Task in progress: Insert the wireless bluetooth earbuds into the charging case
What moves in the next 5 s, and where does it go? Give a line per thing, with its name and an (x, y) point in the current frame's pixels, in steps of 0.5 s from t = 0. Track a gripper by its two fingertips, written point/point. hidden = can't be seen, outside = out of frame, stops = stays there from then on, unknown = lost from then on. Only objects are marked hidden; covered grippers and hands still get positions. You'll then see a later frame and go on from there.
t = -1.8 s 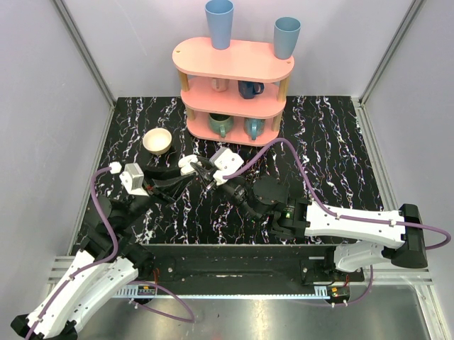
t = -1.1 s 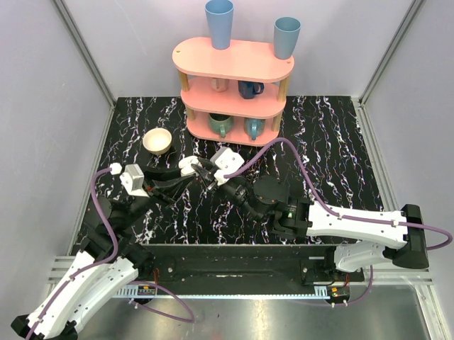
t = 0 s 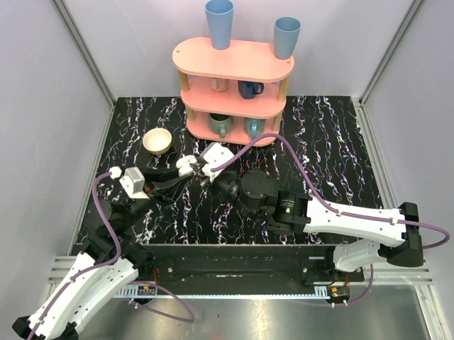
white charging case: (186, 165) (184, 166) (183, 166) (183, 166) (182, 166) (182, 165) (182, 165) (182, 163) (178, 162) (166, 163) (154, 163)
left gripper: (181, 170)/(192, 175) (179, 170)/(190, 175) (178, 171)/(189, 176) (177, 171)/(189, 176) (177, 171)/(189, 176) (177, 170)/(188, 175) (177, 170)/(187, 175) (176, 169)/(187, 173) (172, 167)/(184, 172) (160, 168)/(173, 172) (148, 170)/(161, 173)
right gripper: (189, 166)/(194, 161) (189, 165)/(194, 161) (188, 165)/(193, 161) (186, 165)/(191, 162) (185, 166)/(189, 163) (184, 167)/(188, 164) (183, 169)/(187, 165) (186, 169)/(201, 165) (231, 155)/(230, 134) (209, 162)/(211, 147) (184, 171)/(188, 163)

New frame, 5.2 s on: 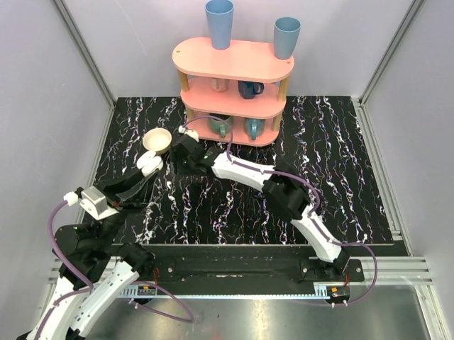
right gripper: (175, 174)/(181, 168) (170, 179)/(177, 174) (167, 182)/(174, 177) (165, 186)/(172, 181) (165, 188)/(172, 184) (165, 188)/(172, 184) (165, 188)/(172, 184) (168, 188)/(173, 185) (173, 189)/(178, 186) (180, 191)/(185, 188) (205, 200)/(210, 197)

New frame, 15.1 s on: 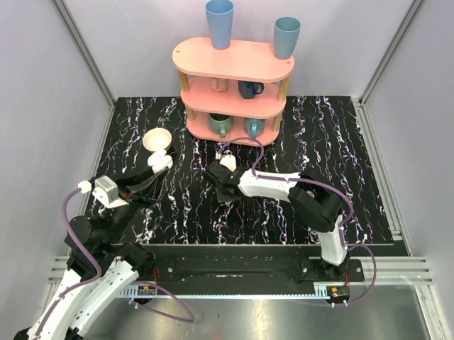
white charging case: (160, 161) (160, 161) (161, 160) (166, 156) (170, 152) (178, 156) stops
white earbud: hidden hidden hidden hidden (215, 138) (194, 145) (179, 155) (175, 157) hidden hidden hidden
left gripper: (154, 168)/(167, 169) (154, 168)/(167, 169) (155, 167)/(169, 169) (159, 163)/(173, 165) (163, 160)/(177, 161) (171, 162)/(186, 165) stops
right gripper: (219, 202)/(233, 200) (219, 203)/(233, 200) (220, 203)/(234, 200) (215, 172)/(226, 169) (211, 141)/(217, 138) (190, 148)/(197, 144) (176, 155)/(183, 150) (173, 157)/(179, 153) (171, 159)/(177, 154) stops

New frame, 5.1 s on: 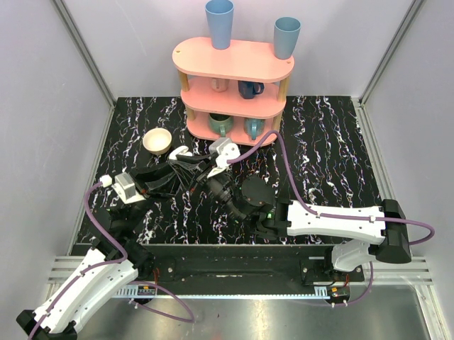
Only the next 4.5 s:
right gripper: (168, 161)/(175, 156) (170, 159)/(177, 154) (171, 158)/(177, 153) (170, 159)/(176, 154) (170, 159)/(177, 154) (170, 159)/(177, 154) (170, 159)/(176, 154) (169, 161)/(177, 154) (167, 164)/(179, 154) (168, 155)/(182, 142)

